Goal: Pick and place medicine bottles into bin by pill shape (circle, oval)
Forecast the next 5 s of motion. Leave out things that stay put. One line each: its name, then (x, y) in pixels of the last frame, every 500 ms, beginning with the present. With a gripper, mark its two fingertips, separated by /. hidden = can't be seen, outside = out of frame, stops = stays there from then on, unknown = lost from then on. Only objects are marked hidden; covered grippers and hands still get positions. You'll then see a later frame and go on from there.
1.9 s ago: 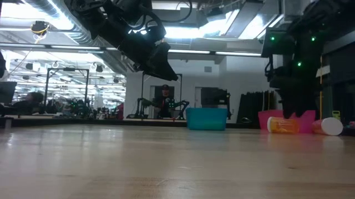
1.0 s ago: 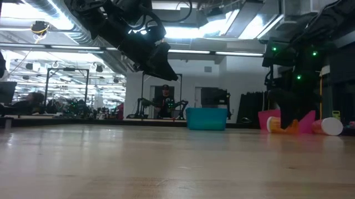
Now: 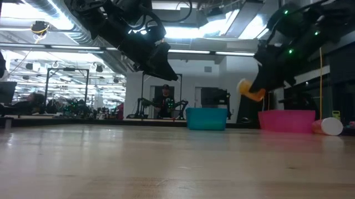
orange pill bottle with white cap: (251, 90) (266, 78) (280, 90) (283, 103) (283, 109) hidden hidden hidden hidden hidden hidden
robot's right gripper: (253, 95)/(259, 98) (265, 76)/(274, 77) (281, 91)/(291, 91) (285, 111)/(295, 110) (284, 115)/(297, 114) (280, 113)/(292, 112) (272, 109)/(284, 108) (283, 115)/(295, 113) (294, 109)/(305, 107) (290, 109)/(300, 106) (291, 116)/(300, 113)

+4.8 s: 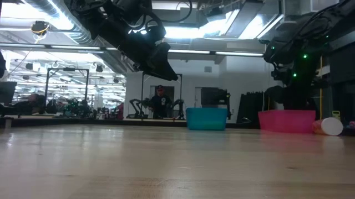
robot's right gripper: (290, 114)/(299, 111) (286, 108)/(295, 105) (291, 114)/(300, 110) (290, 113)/(299, 110) (289, 113)/(297, 110) (292, 116)/(301, 112) (292, 111)/(300, 108) (310, 92)/(318, 89) (316, 103)/(327, 101) (320, 111)/(332, 108) (329, 117)/(341, 114)

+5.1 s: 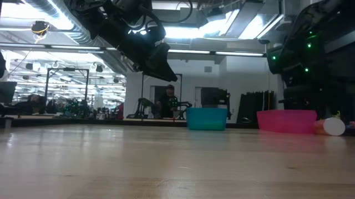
orange pill bottle with white cap: (329, 127) (328, 127) (321, 127) (295, 126) (295, 126) (294, 126) (295, 127) (296, 126) (297, 125) (298, 125) (283, 113)
robot's right gripper: (330, 121)/(342, 118) (330, 130)/(342, 127) (327, 130)/(337, 128) (301, 126)/(307, 126) (301, 126)/(306, 126) (292, 125)/(301, 126) (302, 142)/(310, 141) (286, 137)/(295, 136) (292, 137)/(298, 136) (292, 137)/(298, 136) (277, 125)/(283, 126)

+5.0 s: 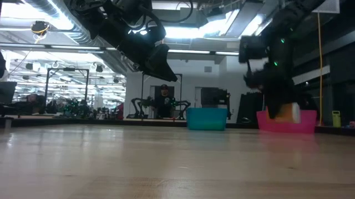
orange pill bottle with white cap: (283, 113) (278, 91) (275, 78) hidden hidden hidden hidden hidden hidden hidden hidden
robot's left gripper: (172, 81)/(176, 81) (172, 81)/(176, 81) (172, 81)/(176, 81) (172, 81)/(176, 81) (172, 81)/(176, 81) (172, 81)/(176, 81) (163, 70)/(166, 71) (125, 58)/(128, 58) (112, 52)/(114, 51) (104, 56)/(106, 54) (102, 69)/(102, 67)
robot's right gripper: (277, 125)/(283, 126) (260, 78)/(266, 77) (276, 96)/(284, 94) (279, 103)/(289, 100) (278, 103)/(289, 100) (272, 90)/(282, 88) (270, 60)/(279, 63) (269, 55)/(278, 60) stops

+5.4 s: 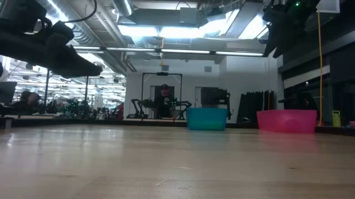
robot's left gripper: (100, 75)/(100, 72) (98, 75)/(95, 71) (99, 75)/(95, 71) (92, 69)/(84, 63) (97, 75)/(92, 70) stops
robot's right gripper: (270, 56)/(279, 59) (272, 57)/(281, 60) (271, 57)/(281, 60) (273, 58)/(282, 61) (274, 58)/(283, 61) (276, 50)/(285, 55) (289, 36)/(298, 45) (276, 50)/(284, 61) (266, 63)/(269, 75) (269, 78)/(271, 89) (269, 82)/(271, 93)

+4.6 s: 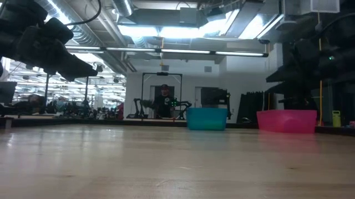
robot's right gripper: (269, 82)/(272, 93) (271, 79)/(270, 91) (277, 64)/(272, 78) (274, 64)/(273, 74) stops

